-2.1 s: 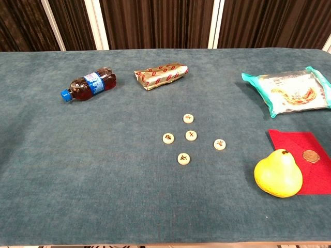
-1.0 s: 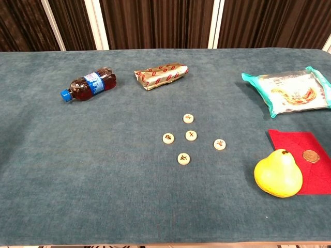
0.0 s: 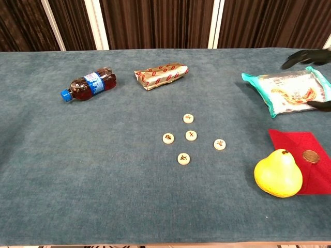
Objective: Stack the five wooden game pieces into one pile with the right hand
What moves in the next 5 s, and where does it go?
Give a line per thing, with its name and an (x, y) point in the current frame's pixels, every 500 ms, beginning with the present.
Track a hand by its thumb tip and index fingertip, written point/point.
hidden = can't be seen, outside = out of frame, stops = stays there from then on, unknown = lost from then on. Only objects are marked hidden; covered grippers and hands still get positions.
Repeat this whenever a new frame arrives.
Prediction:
round wooden piece with red character: (220, 145) (220, 145) (220, 145) (220, 145) (220, 145) (220, 145) (219, 146) (218, 138) (212, 121) (199, 113) (191, 114)
right robot hand: (308, 103)/(283, 67) (238, 126)/(222, 102) (227, 141)/(213, 122) (229, 148)/(218, 133) (226, 149)/(216, 135) (225, 150)/(217, 138) (223, 150)/(217, 140) (221, 143)/(215, 132) (216, 126)/(210, 116) (202, 118)/(198, 108) (194, 118)/(190, 108)

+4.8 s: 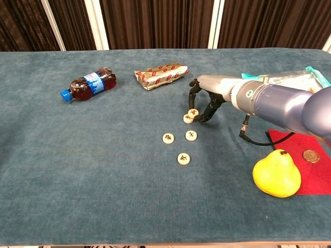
round wooden piece with red character: (193, 113) (189, 114) stops
right robot hand: (195, 117)/(191, 108) (192, 119)/(187, 109) (189, 120)/(185, 111) (192, 119)/(188, 110) (193, 119)/(187, 110) (194, 118)/(190, 110) (198, 117)/(193, 110) (199, 116)/(195, 108) (194, 114)/(191, 106) (195, 113)/(191, 105) (198, 112)/(192, 103)

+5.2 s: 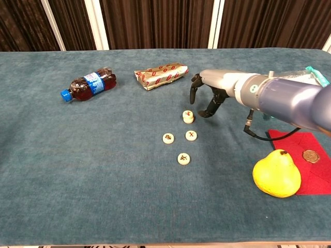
right robot hand: (200, 113)/(192, 103) (195, 121)/(185, 107) (194, 122)/(185, 109) (194, 123)/(186, 110) (194, 123)/(186, 111) (197, 119)/(186, 104) (202, 123)/(186, 103) (202, 140)/(185, 119) (201, 143)/(185, 124) (202, 140)/(189, 125) (203, 142)/(191, 128)

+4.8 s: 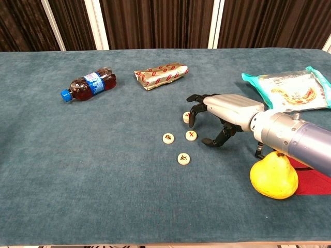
round wooden piece with red cross mark: (191, 135) (191, 135) (191, 137) (190, 138) (190, 138) (191, 140) (191, 141) (191, 132) (192, 114) (191, 110) (188, 113)
right robot hand: (203, 141)/(191, 126) (203, 143)/(190, 130) (202, 144)/(192, 132) (200, 145)/(190, 133) (197, 146)/(188, 133) (196, 145)/(188, 134) (195, 145)/(188, 135) (195, 137)/(188, 126) (196, 119)/(189, 109) (195, 114)/(189, 104) (191, 117)/(186, 107)

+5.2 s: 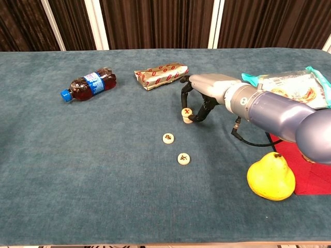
right robot hand: (190, 117)/(185, 107) (191, 115)/(186, 105) (190, 116)/(185, 106) (192, 119)/(186, 109) (190, 118)/(185, 108) (190, 118)/(185, 108) (191, 117)/(184, 107) (188, 116)/(177, 102) (181, 132)/(167, 115) (177, 140)/(164, 125) (175, 142)/(165, 130)

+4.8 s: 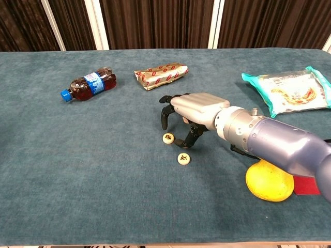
round wooden piece with black character: (168, 138) (168, 138) (169, 139) (170, 139) (175, 126) (185, 112) (191, 104) (190, 109) (191, 109) (189, 110) (188, 111)
right robot hand: (175, 142)/(164, 129) (174, 143)/(165, 133) (172, 144)/(165, 134) (173, 144)/(166, 134) (179, 131)/(172, 121) (189, 116)/(182, 107) (194, 108)/(189, 99) (192, 112)/(187, 103) (197, 114)/(188, 104) (193, 115)/(186, 106) (190, 115)/(186, 106)

